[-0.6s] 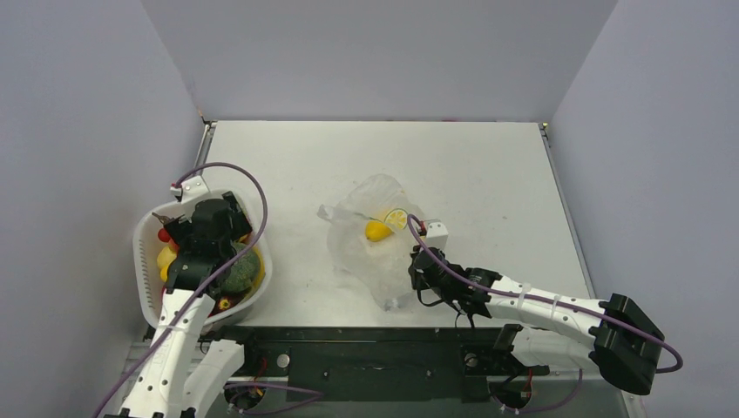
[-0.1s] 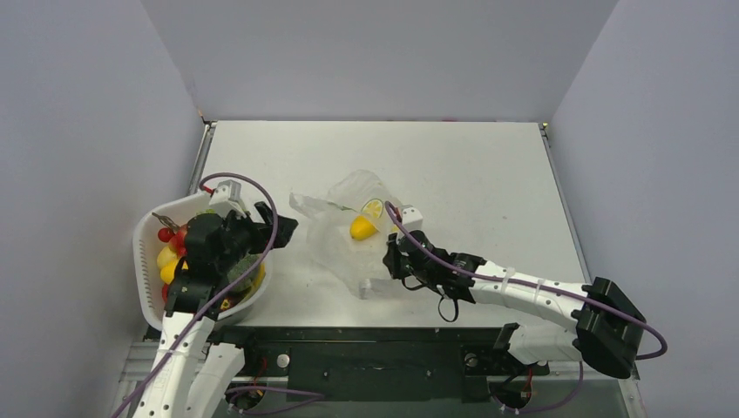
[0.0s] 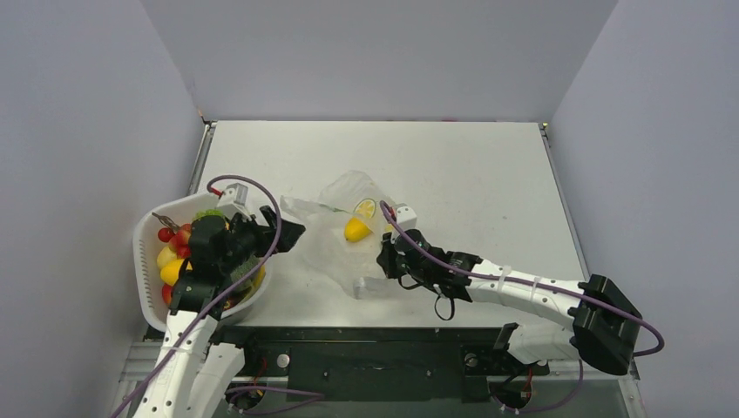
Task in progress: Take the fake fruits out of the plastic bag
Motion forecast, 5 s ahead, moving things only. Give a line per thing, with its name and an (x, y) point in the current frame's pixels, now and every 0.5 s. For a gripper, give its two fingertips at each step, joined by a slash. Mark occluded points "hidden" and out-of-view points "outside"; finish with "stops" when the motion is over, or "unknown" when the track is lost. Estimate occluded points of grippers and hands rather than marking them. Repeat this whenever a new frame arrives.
yellow mango: (361, 231) (356, 238) (350, 246) (350, 246) (353, 246) (354, 246) (356, 244) (362, 230) (364, 233) (364, 244) (318, 229)
clear plastic bag: (343, 233) (343, 240) (343, 246) (344, 248) (347, 251) (350, 251) (350, 246) (362, 242) (361, 241) (372, 232) (383, 223)
robot's left gripper: (279, 229)/(303, 226) (312, 254)/(325, 259) (347, 277)/(367, 288) (344, 226)/(372, 240) (368, 241)/(390, 259) (342, 254)/(366, 264) (327, 236)/(356, 243) (340, 233)/(360, 239) (346, 233)/(365, 239) (354, 267)/(368, 276) (328, 234)/(344, 246)
robot's right gripper: (377, 260)/(379, 260) (370, 273)/(372, 272) (374, 272)/(376, 271) (376, 273)/(377, 272) (379, 273)/(381, 272) (381, 274)/(383, 273) (382, 274)/(383, 273) (386, 273)/(387, 272) (389, 272)/(390, 272) (400, 256)/(402, 256) (410, 250)/(412, 249)

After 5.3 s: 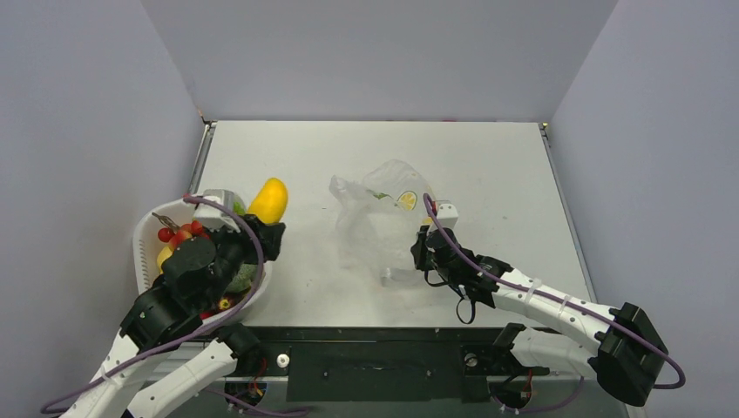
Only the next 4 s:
yellow mango: (267, 203) (216, 215) (208, 238) (219, 284) (219, 290) stops
clear plastic bag: (385, 223) (385, 223) (386, 224) (386, 224) (403, 184) (475, 140) (472, 158) (467, 175) (470, 180)
robot's left gripper: (259, 221)/(283, 222) (204, 244)/(230, 234) (186, 250)/(216, 234) (175, 256)/(214, 232) (219, 233)/(260, 223) (252, 228)/(292, 229) (257, 226)/(295, 229) (243, 203)/(284, 210) (183, 186)/(226, 194)
robot's right gripper: (412, 249)/(414, 248) (414, 251)/(416, 250) (414, 250)/(416, 250) (415, 251)/(416, 250) (426, 213)/(428, 213) (483, 157)/(490, 160) (468, 167)/(492, 173) (485, 161)/(522, 170) (552, 180)/(594, 190)

